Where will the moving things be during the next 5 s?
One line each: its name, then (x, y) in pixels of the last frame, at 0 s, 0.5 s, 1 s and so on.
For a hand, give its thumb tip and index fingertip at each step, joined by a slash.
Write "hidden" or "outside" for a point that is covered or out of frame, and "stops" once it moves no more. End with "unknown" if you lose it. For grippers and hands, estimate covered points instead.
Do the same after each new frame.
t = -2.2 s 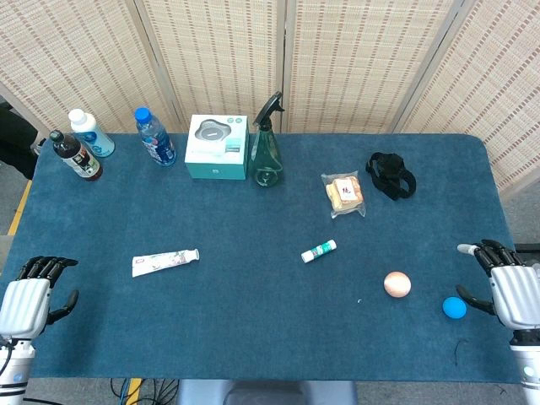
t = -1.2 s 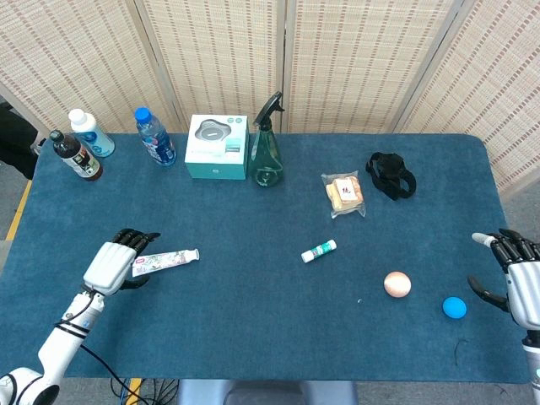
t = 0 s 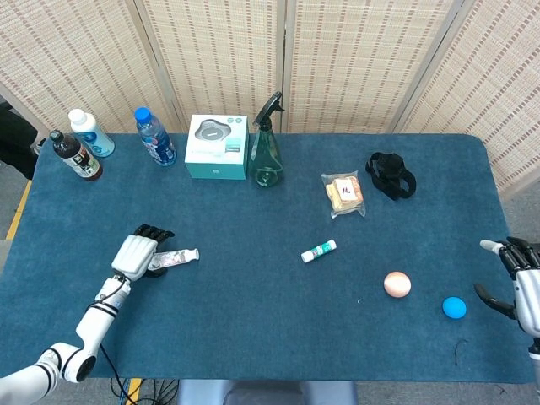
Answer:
white toothpaste tube: (165, 260) (162, 256) (163, 256) (169, 255) (186, 261) (205, 264) (216, 262) (220, 265) (223, 267) stops
left robot hand: (165, 270)/(175, 235) (158, 267)/(167, 238) (161, 265)/(168, 244) (166, 263)/(171, 245) (183, 268)/(188, 252) (202, 271)/(208, 254) (214, 270)/(218, 252) (217, 272)/(222, 254) (220, 274)/(226, 256) stops
right robot hand: (475, 284)/(481, 243) (475, 284)/(480, 244) (476, 285)/(482, 244) (472, 284)/(476, 243) (430, 276)/(423, 237) (359, 275)/(340, 245) (299, 277)/(276, 256) (270, 272)/(247, 253) (260, 271)/(237, 253) (256, 271)/(234, 255) (253, 269)/(233, 253)

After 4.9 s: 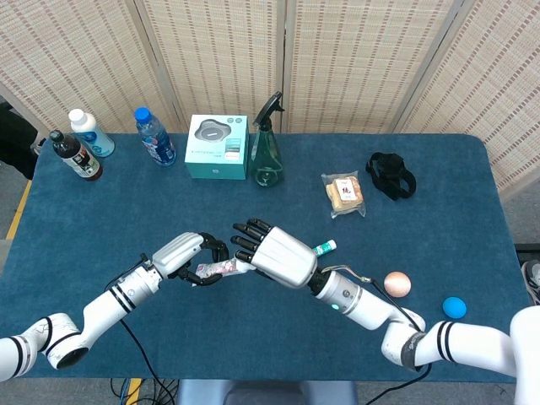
white toothpaste tube: (224, 268) (224, 268) (224, 267) (218, 261) (214, 255) (211, 251) (209, 248) (207, 246) (205, 248) (201, 252) (199, 256)
left robot hand: (221, 276)/(227, 258) (222, 275)/(227, 256) (221, 274)/(226, 255) (217, 266)/(221, 250) (212, 260)/(215, 246) (208, 256)/(211, 242) (206, 252)/(210, 239) (205, 250)/(208, 237) (203, 251)/(206, 238) (200, 255)/(202, 243) (195, 255)/(200, 245)
right robot hand: (254, 269)/(234, 254) (251, 267)/(231, 251) (250, 264)/(233, 248) (253, 259)/(239, 245) (257, 258)/(244, 244) (263, 260)/(248, 244) (264, 262)/(250, 247) (266, 263)/(252, 248) (272, 263)/(259, 248) (295, 255)/(285, 241) (326, 246)/(318, 231)

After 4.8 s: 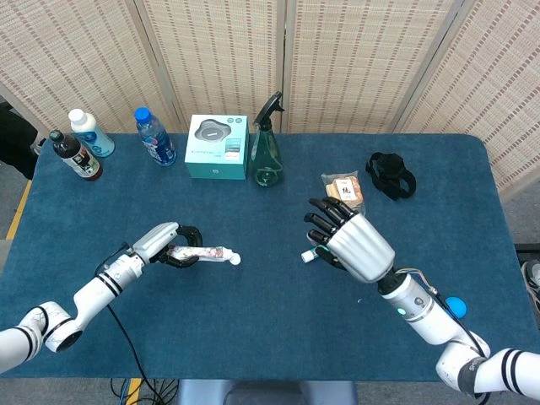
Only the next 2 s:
white toothpaste tube: (200, 254) (197, 260) (187, 274) (181, 283) (181, 285)
left robot hand: (198, 257)/(201, 246) (190, 251)/(200, 245) (154, 252)/(164, 237) (103, 261)/(109, 239) (59, 273)/(61, 251)
right robot hand: (316, 250)/(308, 235) (339, 241)/(332, 224) (389, 241)/(380, 212) (437, 248)/(429, 211) (462, 259)/(459, 222)

